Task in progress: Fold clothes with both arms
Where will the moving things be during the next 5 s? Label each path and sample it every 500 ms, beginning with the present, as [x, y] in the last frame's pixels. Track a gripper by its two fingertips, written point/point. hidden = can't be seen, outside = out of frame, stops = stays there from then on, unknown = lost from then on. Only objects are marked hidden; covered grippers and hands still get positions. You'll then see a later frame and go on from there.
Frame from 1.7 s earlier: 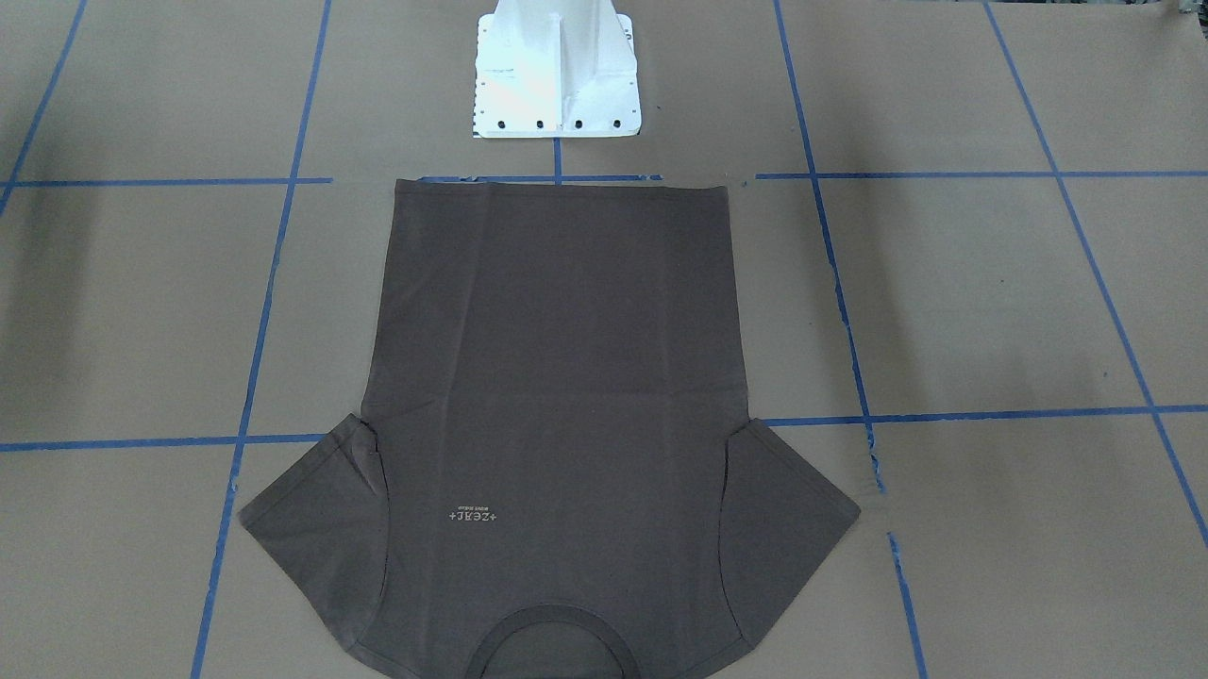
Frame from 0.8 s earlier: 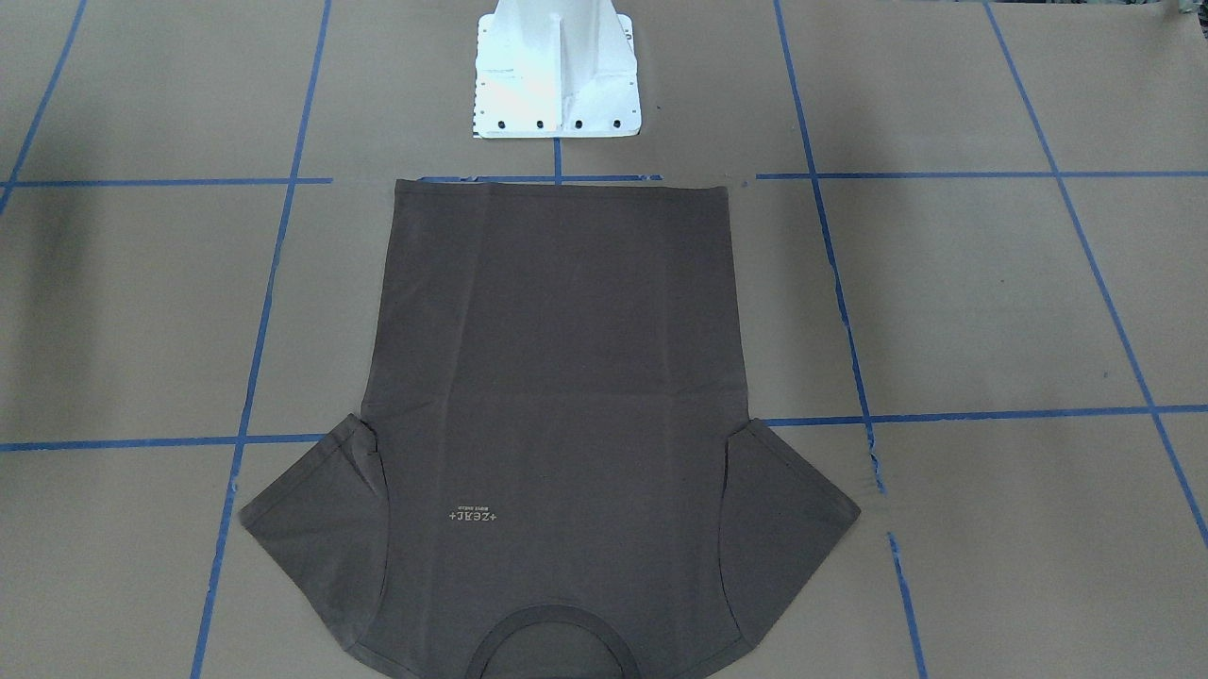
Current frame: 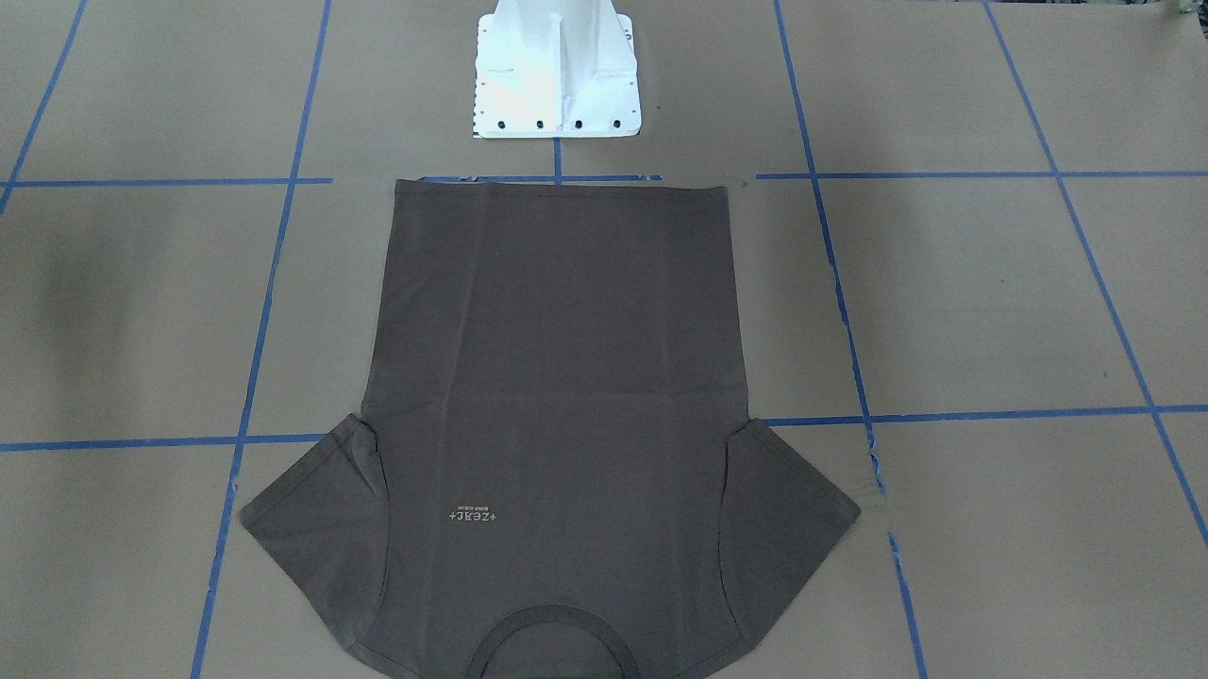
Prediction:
robot's right gripper: outside [75, 450]/outside [210, 503]/[156, 509] [254, 522]/[210, 526] [273, 517]/[232, 520] [270, 515]/[229, 519] [272, 514]/[232, 517] [263, 518]/[253, 518] [285, 524]/[285, 524] [403, 508]/[403, 508] [435, 509]/[435, 509]

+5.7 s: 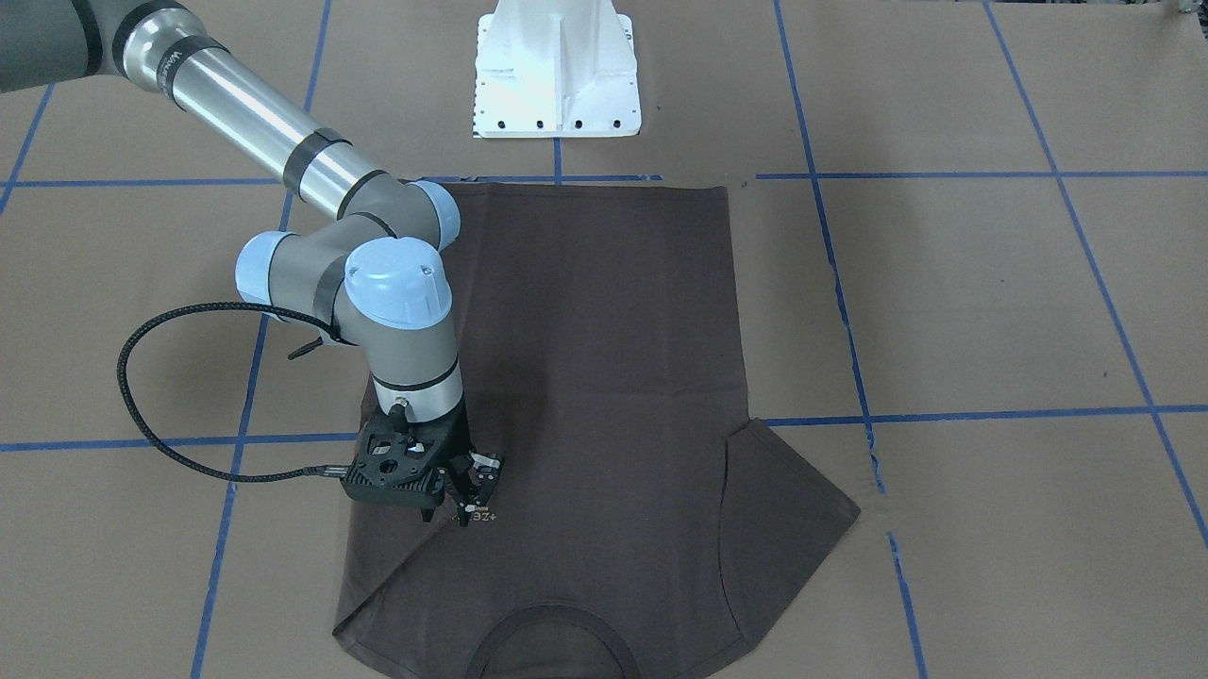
robot's left gripper: outside outside outside/[1129, 325] [1023, 436]/[956, 426] [922, 500]/[881, 501] [885, 508]/[847, 510] [871, 502]/[837, 504] [866, 506]/[834, 508] [859, 506]/[831, 507] [840, 508]/[838, 508] [798, 515]/[796, 515]
robot's right gripper: [465, 520]/[433, 516] [440, 549]/[356, 548] [206, 563]/[109, 577] [62, 534]/outside [50, 526]/outside stops

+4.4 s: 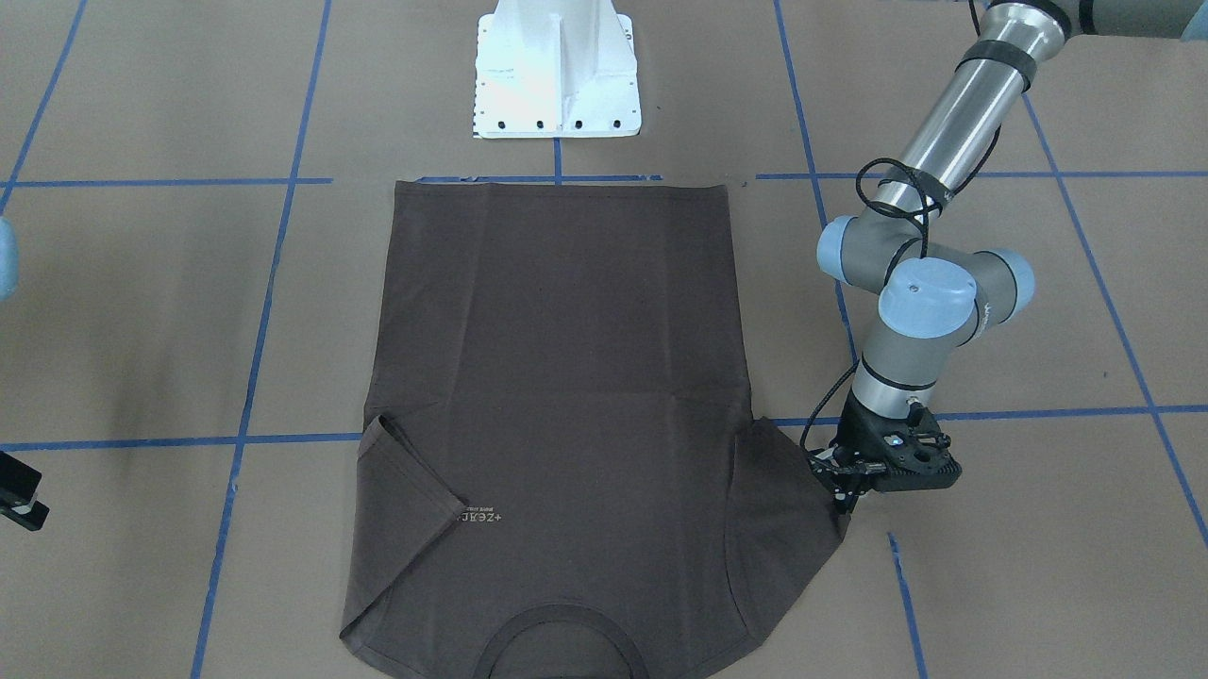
robot's left gripper: [842, 507]/[841, 507] [805, 514]/[803, 514] [730, 505]/[728, 505] [715, 505]/[712, 506] [751, 457]/[686, 459] [746, 342]/[676, 334] [718, 227]/[661, 221] [716, 193]/[681, 195] [727, 192]/[695, 196] [728, 196]/[700, 201] [727, 199]/[703, 202]
robot's right gripper: [41, 523]/outside [42, 523]/outside [45, 522]/outside [56, 521]/outside [169, 490]/[83, 499] [320, 335]/[253, 337] [390, 199]/[336, 198] [411, 156]/[355, 156] stops

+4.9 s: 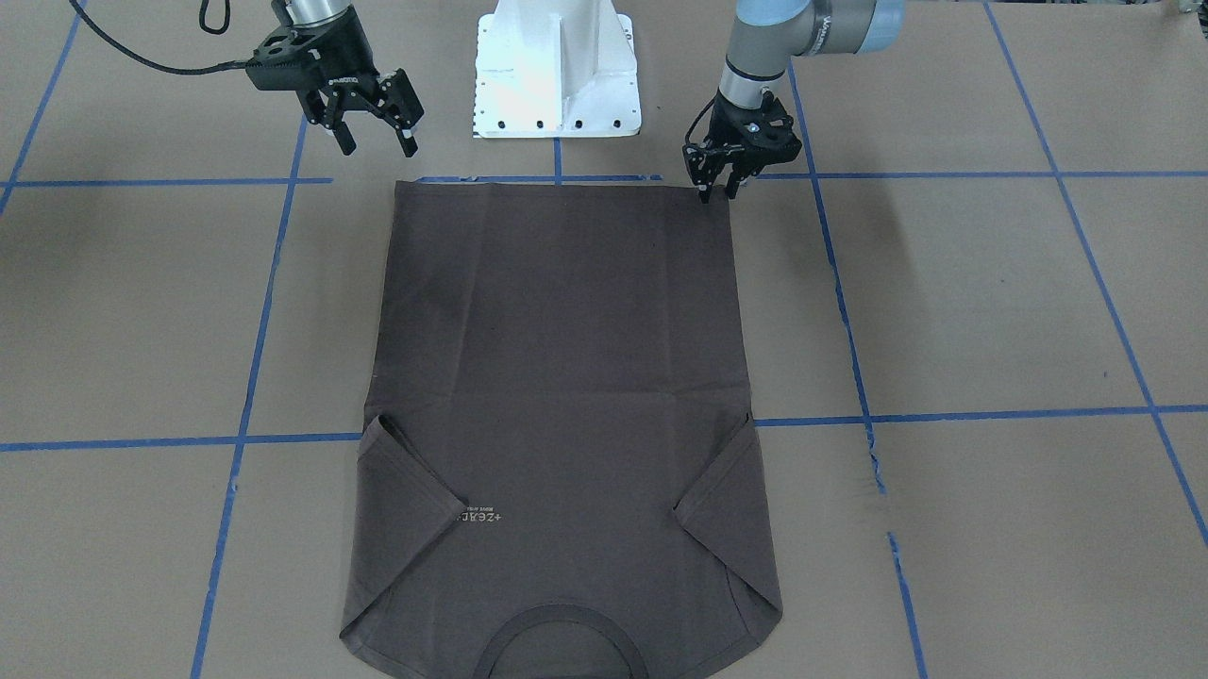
dark brown T-shirt: [561, 439] [561, 439] [561, 439] [561, 439] [561, 439] [561, 439] [561, 439] [561, 439] [561, 439] [561, 404] [561, 367]
robot's left gripper: [729, 198]/[702, 202] [714, 200]/[712, 200] [699, 194]/[699, 194] [685, 191]/[684, 191] [680, 187]/[680, 187] [679, 186]/[679, 186] [679, 184]/[679, 184] [679, 184]/[678, 184] [677, 183]/[677, 183] [670, 119]/[669, 119] [687, 44]/[686, 44]
robot's right gripper: [411, 156]/[354, 155] [410, 156]/[354, 155] [412, 168]/[368, 162] [426, 168]/[387, 159] [425, 180]/[387, 171] [418, 194]/[382, 185] [415, 196]/[385, 188] [418, 197]/[394, 190] [413, 195]/[412, 195] [390, 140]/[389, 140] [360, 78]/[358, 78]

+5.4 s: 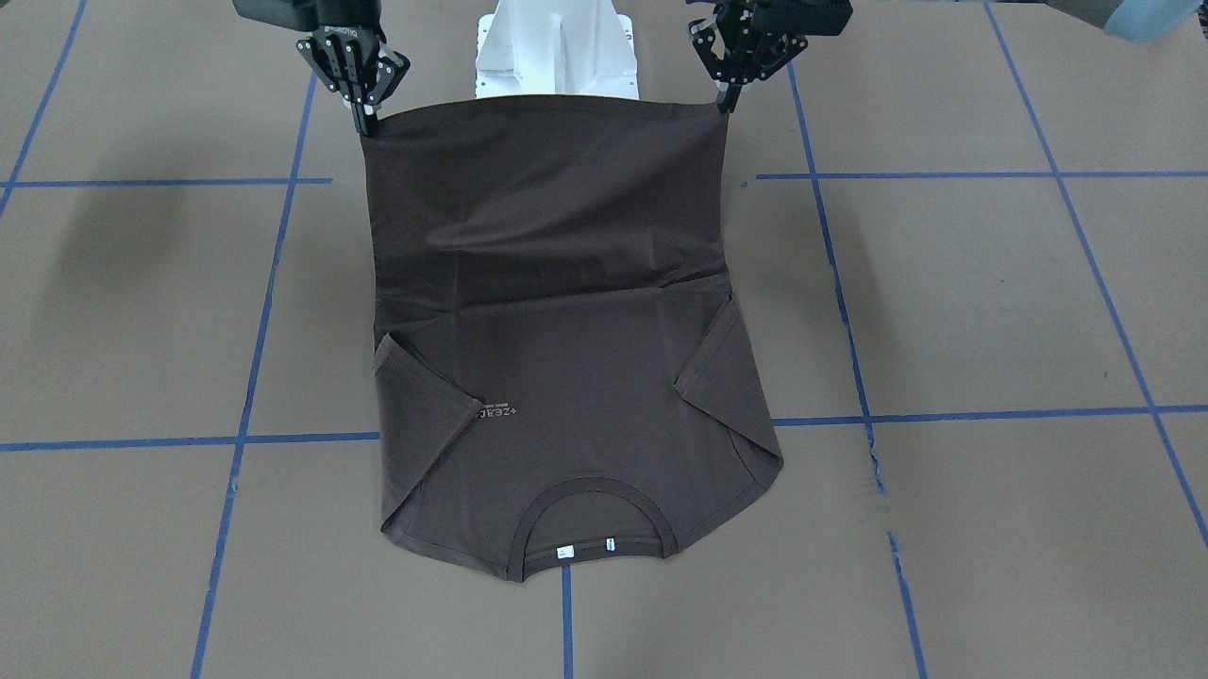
dark brown T-shirt: [561, 336] [567, 365] [573, 394] [578, 417] stops
robot's left gripper: [722, 113]/[721, 113] [773, 242]/[772, 242] [788, 370]/[787, 370] [788, 420]/[787, 420] [791, 438]/[790, 438] [803, 426]/[762, 427] [804, 355]/[736, 349] [741, 287]/[703, 288] stops
robot's right gripper: [368, 135]/[367, 134] [349, 249]/[347, 248] [365, 392]/[363, 391] [384, 477]/[383, 476] [379, 493]/[378, 492] [395, 494]/[367, 486] [396, 480]/[318, 469] [390, 473]/[312, 463] stops

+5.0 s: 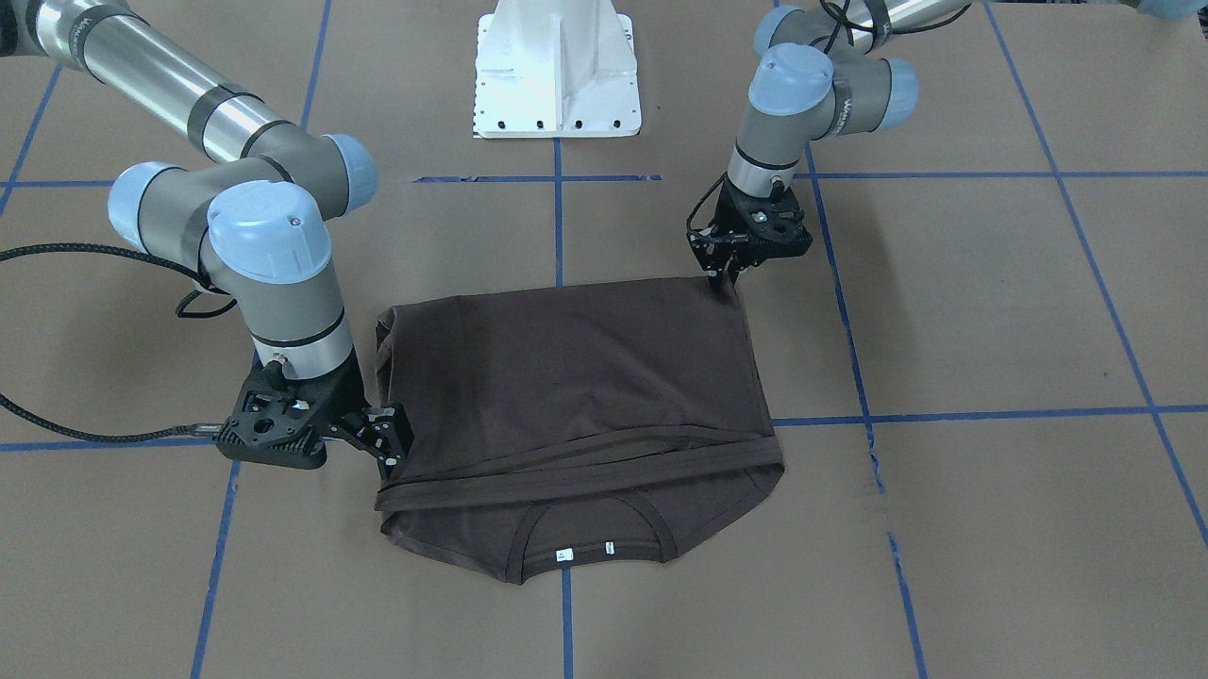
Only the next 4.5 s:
dark brown T-shirt: [576, 422] [577, 424] [613, 447] [654, 472] [694, 498] stops
robot's left gripper: [734, 285]/[707, 287] [722, 288]/[721, 288] [812, 371]/[811, 371] [889, 541]/[888, 541] [946, 595]/[918, 594] [987, 561]/[904, 548] [982, 552]/[900, 539] stops
robot's right gripper: [387, 473]/[309, 463] [387, 472]/[309, 462] [386, 473]/[308, 462] [390, 471]/[312, 461] [424, 455]/[348, 444] [517, 433]/[448, 422] [556, 429]/[495, 420] [535, 427]/[498, 421] stops

